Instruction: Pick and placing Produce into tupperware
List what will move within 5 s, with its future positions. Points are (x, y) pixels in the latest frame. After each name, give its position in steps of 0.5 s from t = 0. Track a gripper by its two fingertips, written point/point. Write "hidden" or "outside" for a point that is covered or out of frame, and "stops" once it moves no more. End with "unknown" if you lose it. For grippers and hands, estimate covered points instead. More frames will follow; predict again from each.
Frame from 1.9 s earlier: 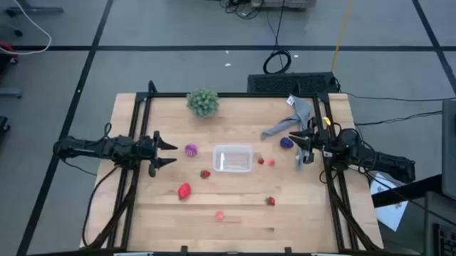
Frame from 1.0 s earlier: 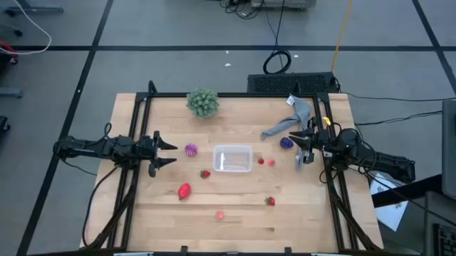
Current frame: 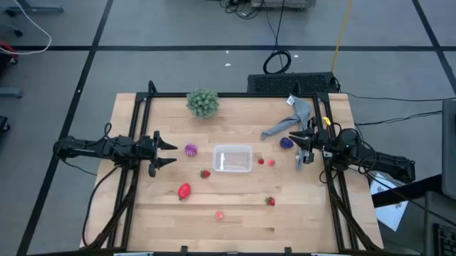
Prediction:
robot's left gripper: (178, 149)/(177, 160) (178, 148)/(177, 159) (176, 144)/(174, 155) (175, 145)/(172, 154) (175, 144)/(172, 154) (174, 140)/(172, 151) (167, 132)/(166, 144) (151, 113)/(156, 122) (152, 119)/(159, 128) stops
robot's right gripper: (286, 138)/(287, 136) (286, 138)/(287, 136) (287, 137)/(288, 135) (289, 136)/(289, 133) (290, 135)/(290, 133) (296, 130)/(296, 128) (306, 124)/(307, 121) (298, 112)/(299, 109) (297, 125)/(298, 122) (296, 129)/(297, 126) (292, 137)/(295, 128)

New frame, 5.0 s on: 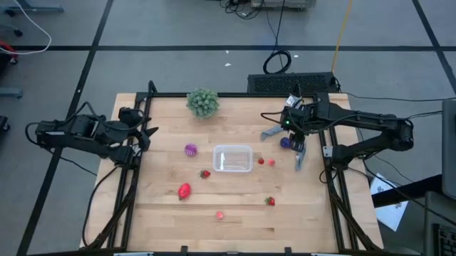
robot's right gripper: (292, 137)/(295, 128) (288, 148)/(292, 136) (285, 151)/(288, 140) (283, 151)/(286, 140) (283, 149)/(286, 138) (284, 149)/(287, 138) (280, 147)/(283, 136) (289, 147)/(292, 136) (290, 152)/(286, 140) (294, 146)/(287, 136) (292, 149)/(286, 138)

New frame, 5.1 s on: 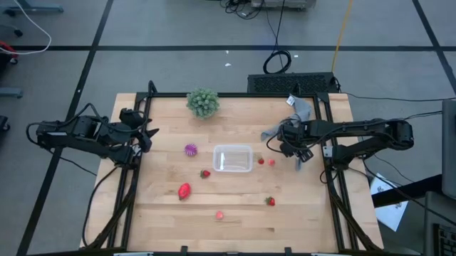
robot's right gripper: (292, 149)/(286, 138) (292, 149)/(286, 138) (293, 150)/(286, 140) (288, 150)/(282, 139) (290, 150)/(284, 140) (291, 151)/(285, 141) (288, 151)/(283, 141) (288, 150)/(284, 139) (288, 148)/(284, 140) (285, 148)/(282, 139) (275, 147)/(272, 138)

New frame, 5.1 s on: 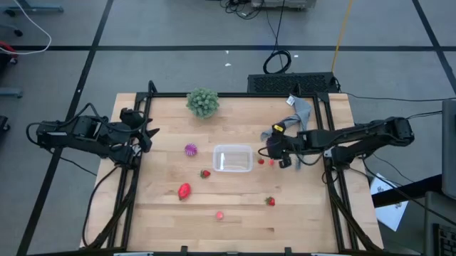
robot's left gripper: (153, 120)/(160, 129) (155, 122)/(161, 131) (159, 124)/(166, 134) (161, 125)/(168, 134) stops
robot's right gripper: (269, 149)/(267, 139) (243, 165)/(242, 153) (233, 166)/(233, 154) (234, 165)/(235, 154) (236, 155)/(238, 146) (235, 158)/(236, 149) stops

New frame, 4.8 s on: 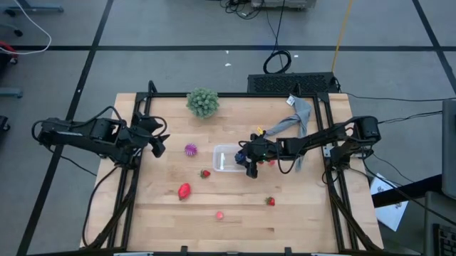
robot's right gripper: (237, 162)/(238, 153) (237, 160)/(238, 151) (236, 160)/(238, 151) (236, 161)/(238, 150) (236, 161)/(238, 150) (235, 170)/(235, 157) (255, 168)/(256, 156) (261, 171)/(263, 159) (272, 168)/(275, 158) stops

